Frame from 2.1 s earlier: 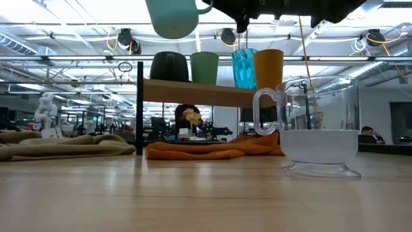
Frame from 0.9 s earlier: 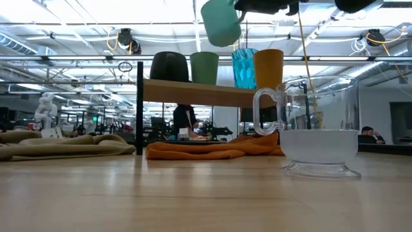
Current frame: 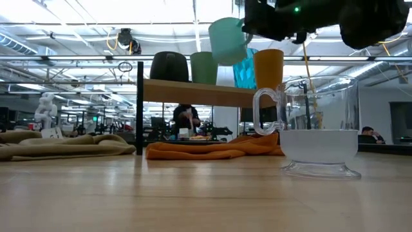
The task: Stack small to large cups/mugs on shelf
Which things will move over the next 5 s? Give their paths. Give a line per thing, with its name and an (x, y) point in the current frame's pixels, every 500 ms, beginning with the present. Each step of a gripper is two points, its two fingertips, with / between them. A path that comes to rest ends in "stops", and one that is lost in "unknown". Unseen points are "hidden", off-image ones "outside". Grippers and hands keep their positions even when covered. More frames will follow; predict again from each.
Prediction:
mint green mug: (229, 41) (229, 55) (227, 63) (227, 65) (229, 66) stops
robot's right gripper: (245, 30)/(247, 31) (246, 44)/(248, 45) (243, 54)/(245, 54) (243, 58)/(245, 58) (241, 57)/(247, 59) (238, 56)/(245, 58) (235, 50)/(247, 54) (244, 11)/(257, 17) outside outside outside

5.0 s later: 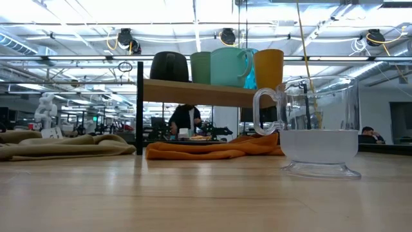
clear footed mug: (315, 126) (315, 126) (315, 126) (315, 126) (315, 126) (315, 126) (315, 126) (315, 126) (316, 126) (324, 125) (320, 106)
robot's right gripper: outside outside outside outside outside (302, 25)/(283, 47) (315, 70)/(293, 89) (318, 85)/(297, 103) (323, 103)/(302, 117) (317, 104)/(305, 113) (315, 109)/(314, 110)

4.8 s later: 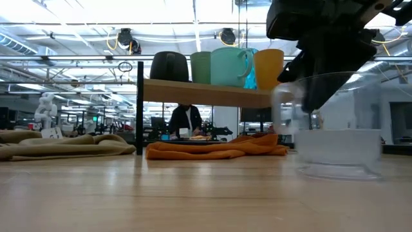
clear footed mug: (334, 125) (298, 76) (262, 28) (225, 3) (237, 3) (230, 1) (223, 1) (215, 2) (215, 5) (216, 8) (213, 6)
robot's left gripper: outside outside outside outside outside outside outside outside outside outside (66, 10)/(62, 6)
robot's right gripper: (314, 107)/(309, 111) (300, 111)/(300, 111) (257, 52)/(257, 52) outside outside outside outside outside outside (224, 5)/(224, 5) (219, 0)/(219, 0)

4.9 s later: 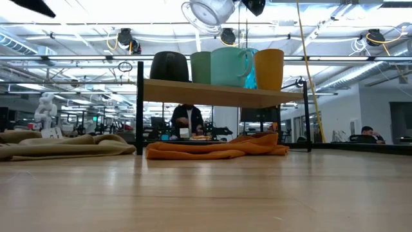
clear footed mug: (213, 5) (214, 10) (215, 15) (217, 20) (217, 21) (212, 20) (209, 19) stops
robot's left gripper: (59, 18)/(56, 16) (109, 14)/(106, 9) outside outside outside outside outside outside outside outside outside
robot's right gripper: (220, 1)/(220, 1) (221, 4)/(221, 4) (221, 15)/(221, 15) (222, 17)/(222, 17) (222, 17)/(222, 17) (218, 14)/(218, 14) (214, 16)/(214, 16) stops

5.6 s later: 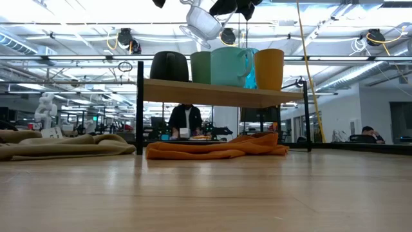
clear footed mug: (207, 18) (207, 18) (209, 19) (209, 20) (208, 21) (202, 18) (198, 25) (194, 35) (191, 45) (188, 51) (185, 54)
robot's left gripper: outside outside outside outside outside outside outside (181, 7)/(182, 7) (182, 23)/(182, 22) (182, 31)/(183, 31) (175, 32)/(176, 32)
robot's right gripper: (212, 13)/(212, 13) (212, 13)/(212, 13) (212, 7)/(212, 14) (210, 1)/(211, 15) outside/(215, 4) outside outside outside outside outside outside

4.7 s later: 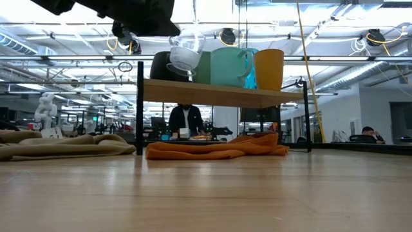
clear footed mug: (186, 53) (184, 56) (184, 59) (185, 61) (190, 63) (193, 65) stops
robot's left gripper: (178, 30)/(179, 30) (175, 35)/(176, 34) (176, 39)/(177, 38) (177, 41)/(178, 40) (180, 44)/(182, 43) (180, 46)/(185, 44) (183, 47)/(189, 44) (179, 33)/(185, 29) outside outside outside

